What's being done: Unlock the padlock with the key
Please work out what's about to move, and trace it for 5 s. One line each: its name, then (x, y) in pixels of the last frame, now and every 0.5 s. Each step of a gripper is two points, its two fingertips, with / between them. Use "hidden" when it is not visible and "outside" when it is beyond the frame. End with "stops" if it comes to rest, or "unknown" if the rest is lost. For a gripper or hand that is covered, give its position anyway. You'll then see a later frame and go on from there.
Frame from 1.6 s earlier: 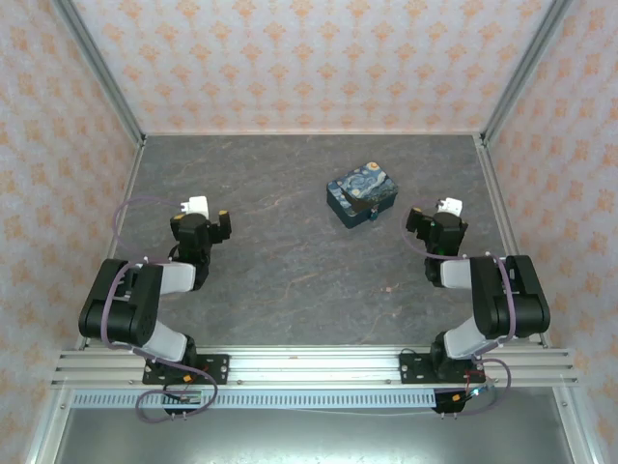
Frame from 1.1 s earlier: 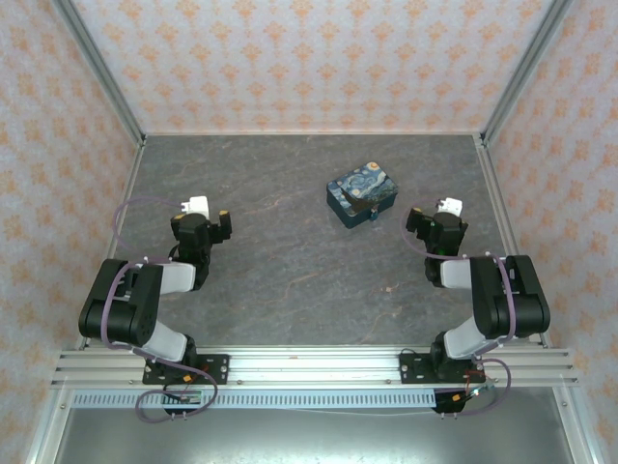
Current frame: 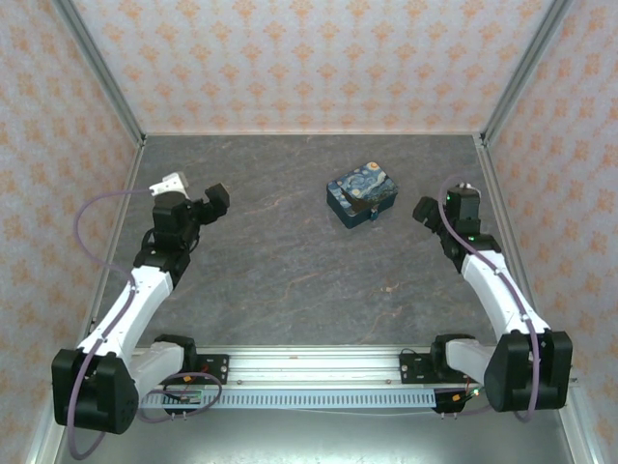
robot's left gripper: (187, 201)/(218, 188) (250, 226)/(277, 216) (255, 226)/(282, 216) (255, 225)/(283, 215) (257, 222)/(284, 213) (256, 220)/(284, 210) (268, 196)/(292, 186) (304, 200)/(318, 194) (326, 218)/(335, 214) (335, 220)/(339, 218) (335, 218)/(335, 218)
robot's right gripper: (425, 206)/(453, 221) (390, 269)/(408, 280) (386, 283)/(397, 292) (386, 283)/(394, 291) (386, 288)/(392, 293) (386, 283)/(386, 284) (356, 239)/(357, 239) (344, 227)/(345, 227) (338, 224)/(339, 224) (338, 224)/(338, 223) (336, 229)/(342, 222)

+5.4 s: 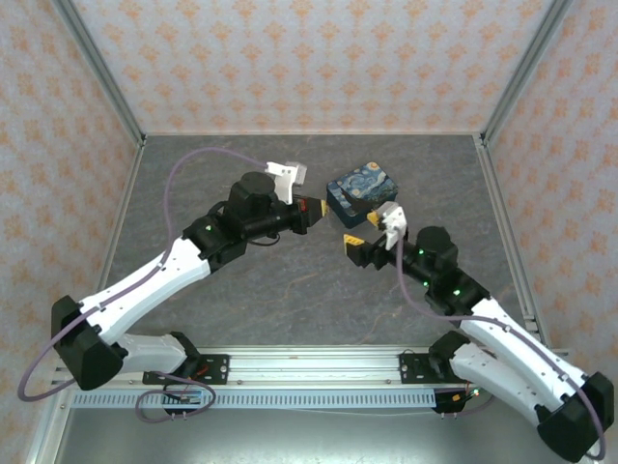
starry night painted box: (362, 194) (362, 194) (362, 194) (362, 194) (362, 194) (362, 194) (362, 194) (362, 194) (362, 194) (360, 213) (340, 228)
small blue padlock: (374, 214) hidden hidden hidden hidden hidden (374, 214) (374, 214) (374, 214) (355, 236) (324, 247)
small metal key: (328, 210) (332, 211) (334, 212) (333, 212) (333, 212) (339, 212) (370, 217) (389, 221) (396, 225) (394, 225) (382, 225)
robot's left gripper: (324, 204)/(324, 204) (329, 205)/(330, 205) (331, 206)/(331, 206) (331, 206)/(331, 206) (331, 205)/(331, 205) (318, 194)/(331, 202) (303, 194)/(325, 192) (330, 216)/(352, 206) (332, 218)/(353, 208) (307, 228)/(328, 218) (281, 231)/(305, 222)
robot's right gripper: (346, 236)/(368, 217) (352, 202)/(356, 197) (337, 215)/(338, 207) (334, 214)/(335, 208) (333, 213)/(334, 212) (343, 215)/(343, 215) (373, 224)/(373, 224) (395, 231)/(396, 232) (398, 233)/(398, 233) (396, 233)/(397, 233) (385, 233)/(386, 233)

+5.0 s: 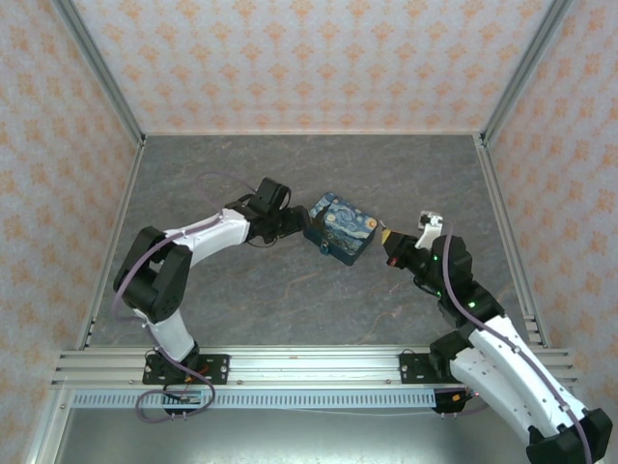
small metal key: (382, 225) (366, 225) (350, 224) (341, 224) (341, 224) (341, 224) (341, 224) (341, 224) (343, 223) (349, 223) (359, 248)
robot's left gripper: (281, 231)/(305, 222) (279, 232)/(302, 230) (293, 242)/(313, 248) (305, 250)/(324, 258) (316, 253)/(331, 262) (319, 243)/(334, 251) (318, 245)/(332, 252) (323, 245)/(333, 250) (328, 246)/(333, 249) stops
robot's right gripper: (386, 233)/(386, 233) (358, 236)/(358, 236) (343, 222)/(343, 222) (342, 227)/(343, 227) (343, 226)/(343, 227) (343, 226)/(343, 227) (343, 226)/(343, 227) (344, 226)/(344, 226) (345, 225)/(345, 225) (351, 225)/(351, 226) (362, 252)/(362, 252)

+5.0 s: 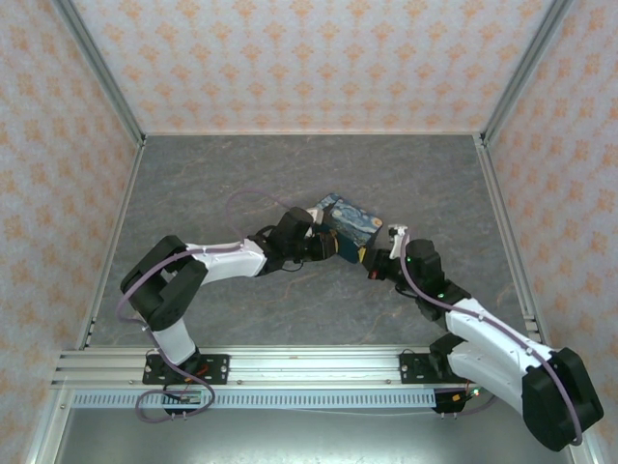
small metal key: (359, 248) (354, 249) (348, 249) (343, 249) (341, 246) (340, 246) (339, 244) (339, 246) (338, 249) (337, 251) (335, 253)
robot's left gripper: (331, 247)/(335, 246) (331, 246)/(335, 244) (333, 243)/(337, 240) (333, 243)/(337, 240) (333, 243)/(337, 240) (333, 242)/(336, 240) (334, 241)/(338, 238) (334, 240)/(338, 238) (334, 250)/(338, 247) (317, 254)/(329, 245) (312, 254)/(321, 245)
robot's right gripper: (362, 251)/(362, 251) (352, 266)/(352, 266) (347, 260)/(347, 259) (347, 253)/(348, 253) (345, 250)/(346, 250) (344, 248)/(344, 248) (342, 245)/(342, 245) (341, 244)/(342, 244) (342, 255)/(342, 255) (339, 256)/(339, 256) (336, 258)/(336, 258)

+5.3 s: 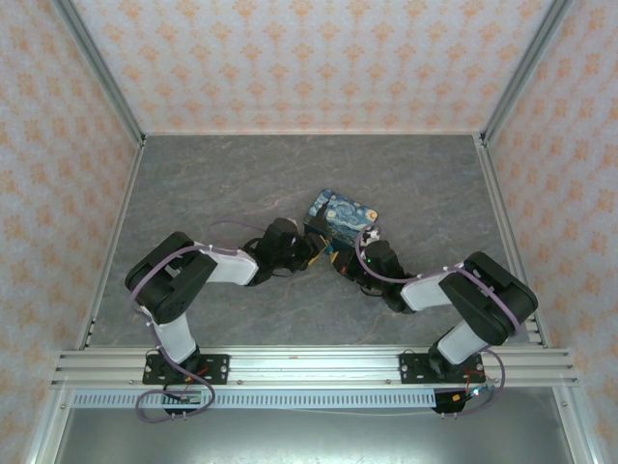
robot's left gripper: (318, 254)/(325, 246) (327, 251)/(332, 244) (331, 248)/(333, 246) (329, 249)/(331, 247) (331, 247)/(332, 246) stops
robot's right gripper: (334, 257)/(334, 258) (333, 258)/(333, 258) (335, 255)/(337, 257) (346, 249)/(360, 248) (338, 263)/(351, 250) (342, 268)/(350, 251) (340, 260)/(345, 248) (338, 255)/(340, 250) (339, 250)/(339, 250) stops

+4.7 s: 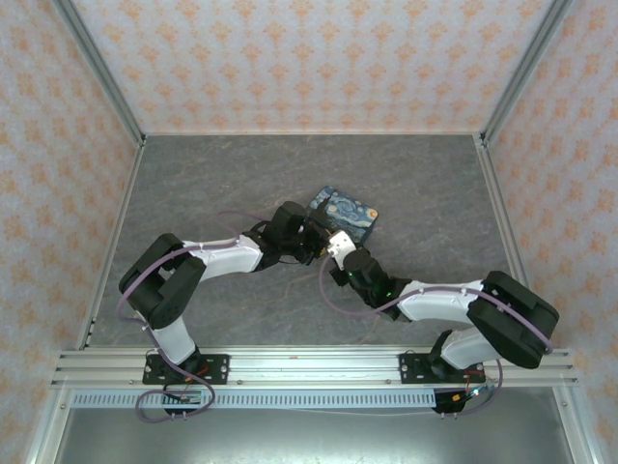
starry night painted box: (342, 218) (341, 220) (340, 221) (340, 221) (340, 221) (340, 221) (335, 221) (328, 224) stops
small metal key: hidden (334, 251) (332, 256) (332, 259) (325, 262) stops
robot's left gripper: (331, 244)/(333, 242) (327, 246)/(331, 241) (295, 248)/(306, 235) (273, 247)/(289, 234) (279, 214)/(299, 204) (297, 211)/(317, 206) (295, 218)/(314, 213) (285, 236)/(304, 229) stops
robot's right gripper: (336, 248)/(336, 248) (331, 249)/(331, 249) (332, 257)/(332, 257) (334, 259)/(336, 260) (343, 249)/(355, 257) (337, 251)/(352, 260) (338, 238)/(352, 247) (343, 230)/(357, 236) (338, 242)/(350, 245) (327, 242)/(337, 245) (326, 241)/(333, 244)

